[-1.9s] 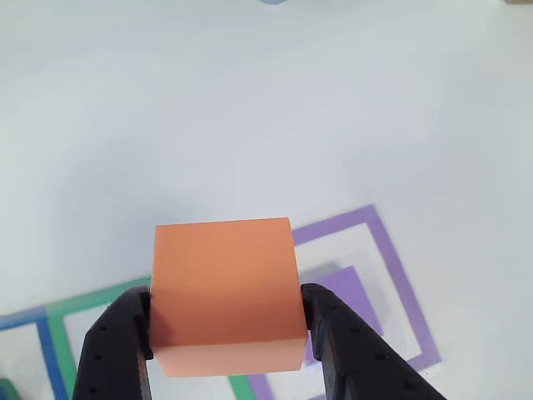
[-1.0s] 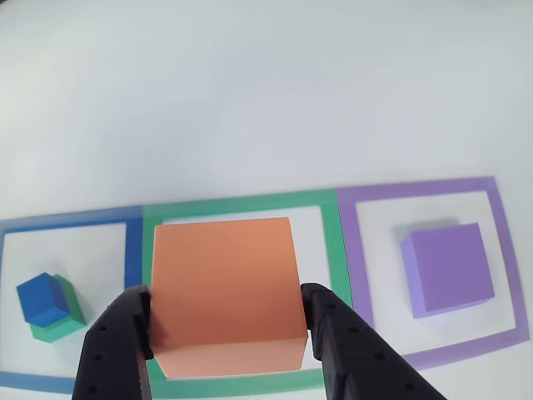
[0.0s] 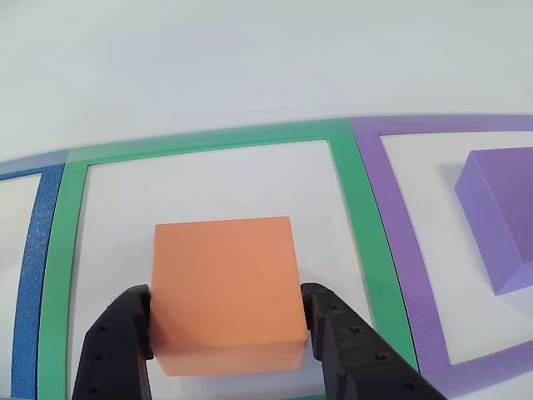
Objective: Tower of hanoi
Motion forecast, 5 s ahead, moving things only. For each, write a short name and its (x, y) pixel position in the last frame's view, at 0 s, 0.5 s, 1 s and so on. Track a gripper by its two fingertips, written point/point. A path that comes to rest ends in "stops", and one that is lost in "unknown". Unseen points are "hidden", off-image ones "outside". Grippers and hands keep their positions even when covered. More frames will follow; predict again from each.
orange cube: (227, 297) (218, 297) (210, 357) (262, 284) (314, 211) (371, 202) (424, 310) (471, 352) (525, 397) (529, 398) (531, 398)
small blue cube: hidden hidden hidden hidden (142, 166) (168, 149) (133, 236) (167, 260) (209, 292) (224, 306) (239, 319)
green cube: hidden hidden hidden hidden (144, 178) (168, 165) (137, 258) (168, 288) (205, 323) (217, 338) (230, 353)
black robot gripper: (143, 288)/(306, 285) (108, 290)/(306, 285) (62, 298)/(306, 285) (127, 293)/(306, 285) (191, 287)/(306, 285) (133, 288)/(306, 285) (104, 291)/(306, 285) (104, 291)/(306, 285) (104, 291)/(306, 285) (115, 290)/(306, 285) (126, 288)/(306, 285)

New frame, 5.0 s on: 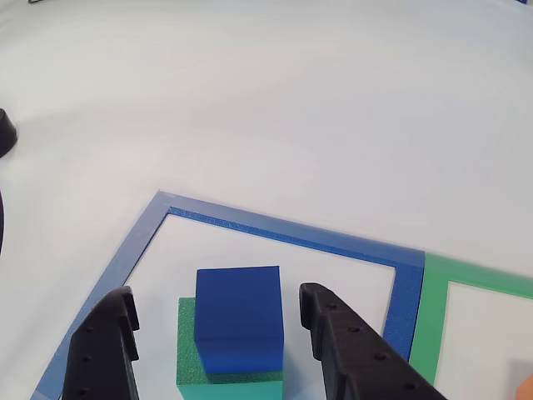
orange cube: (531, 398) (531, 398) (531, 398) (478, 398) (337, 311) (202, 212) (89, 302) (17, 375) hidden hidden (77, 398)
small blue cube: (239, 319) (237, 308) (261, 326) (261, 326) (261, 326) (261, 326) (261, 326) (261, 326) (261, 326) (248, 323) (243, 324)
green cube: (230, 353) (228, 341) (238, 359) (207, 357) (127, 288) (79, 191) hidden hidden hidden hidden hidden
black robot gripper: (126, 288)/(306, 285) (169, 286)/(306, 285) (210, 286)/(308, 285) (210, 286)/(308, 285) (210, 286)/(308, 285) (210, 286)/(308, 285) (210, 286)/(308, 285) (210, 286)/(308, 285) (210, 286)/(308, 285) (146, 289)/(307, 285) (109, 290)/(306, 285)

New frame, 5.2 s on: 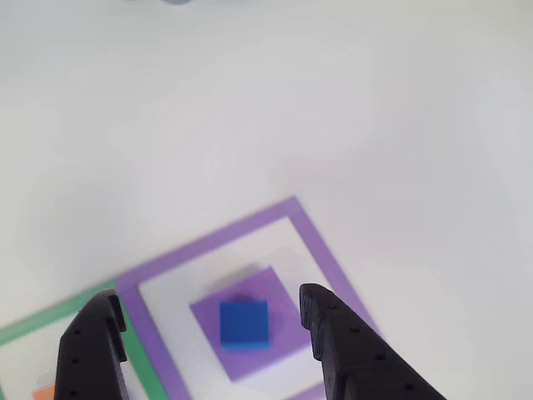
orange cube: (77, 398) (144, 270) (194, 220) (252, 225) (347, 236) (426, 267) (466, 312) (505, 358) (531, 395) (531, 398) hidden
small blue cube: (245, 326) (316, 200) (367, 162) (426, 189) (481, 212) hidden hidden hidden hidden hidden hidden
green cube: hidden (12, 259) (30, 253) (72, 235) (132, 207) (167, 208) (172, 246) (176, 284) (178, 324) (197, 330) (213, 328)
black robot gripper: (112, 290)/(306, 285) (169, 286)/(306, 285) (193, 285)/(306, 285) (190, 285)/(306, 285) (140, 290)/(306, 285) (72, 296)/(306, 285) (64, 297)/(306, 285) (57, 299)/(306, 285) (52, 300)/(306, 285) (52, 300)/(306, 285) (93, 293)/(306, 285)

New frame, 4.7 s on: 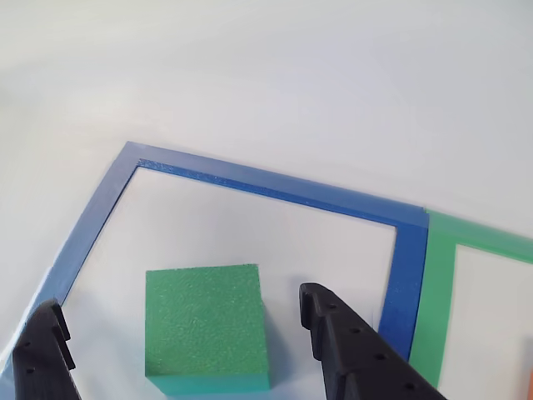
orange cube: (531, 398) hidden hidden (386, 367) (353, 356) (300, 339) (246, 322) (228, 320) (233, 337) (233, 350) (212, 398)
small blue cube: hidden hidden hidden hidden hidden hidden (497, 227) (511, 230) (527, 242) (531, 252) (488, 326)
green cube: (207, 329) (217, 327) (242, 315) (242, 315) (242, 315) (242, 315) (242, 315) (242, 315) (242, 315) (241, 311) (219, 389)
black robot gripper: (52, 300)/(306, 285) (121, 288)/(306, 285) (175, 285)/(309, 285) (175, 285)/(309, 285) (175, 285)/(309, 285) (175, 285)/(309, 285) (175, 285)/(309, 285) (175, 285)/(309, 285) (175, 285)/(309, 285) (142, 287)/(307, 285) (49, 301)/(306, 285)

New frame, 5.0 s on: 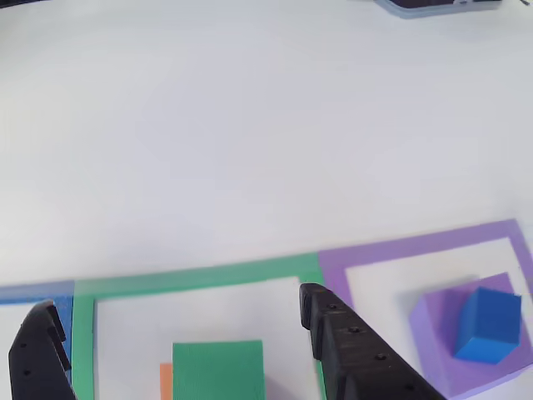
orange cube: (212, 398) (170, 317) (110, 329) (50, 340) (0, 368) (0, 398) (0, 398) (2, 398) (3, 398) (65, 364) (187, 278)
small blue cube: (488, 326) (361, 248) (299, 232) (237, 216) (183, 220) (205, 275) (238, 274) (247, 288) (256, 302) (261, 311) (261, 311)
green cube: (219, 389) (169, 305) (109, 316) (48, 326) (0, 354) (0, 398) (0, 395) (0, 397) (0, 398) (60, 360) (186, 267)
black robot gripper: (49, 301)/(306, 285) (64, 298)/(306, 285) (78, 295)/(306, 285) (92, 293)/(306, 285) (103, 291)/(306, 285) (103, 291)/(306, 285) (111, 290)/(306, 285) (149, 289)/(307, 285) (187, 287)/(308, 285) (210, 286)/(308, 285) (210, 286)/(308, 285)

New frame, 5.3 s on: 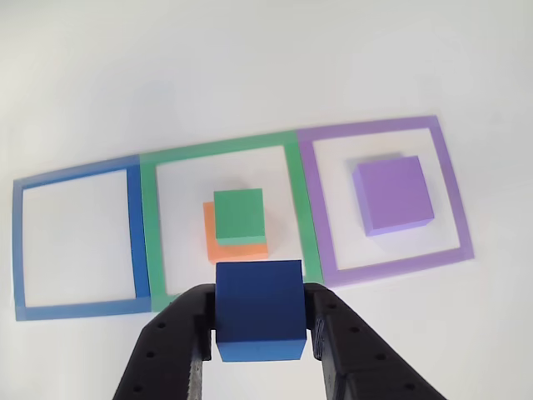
orange cube: (235, 232) (234, 343) (238, 365) (242, 381) (244, 375) (246, 369) (200, 338) (123, 290) (62, 252) hidden hidden
small blue cube: (261, 311) (261, 311) (261, 311) (260, 311) (259, 311) (258, 311) (202, 289) (110, 252) (36, 223) hidden hidden
green cube: (240, 217) (242, 329) (243, 339) (245, 346) (249, 341) (253, 335) (204, 307) (119, 265) (52, 232) hidden hidden
black robot gripper: (210, 286)/(308, 285) (210, 286)/(308, 285) (210, 286)/(308, 285) (202, 286)/(308, 285) (161, 288)/(307, 285) (120, 290)/(306, 285) (115, 290)/(306, 285) (135, 288)/(306, 285) (136, 291)/(306, 285) (61, 311)/(306, 285) (0, 327)/(306, 285)

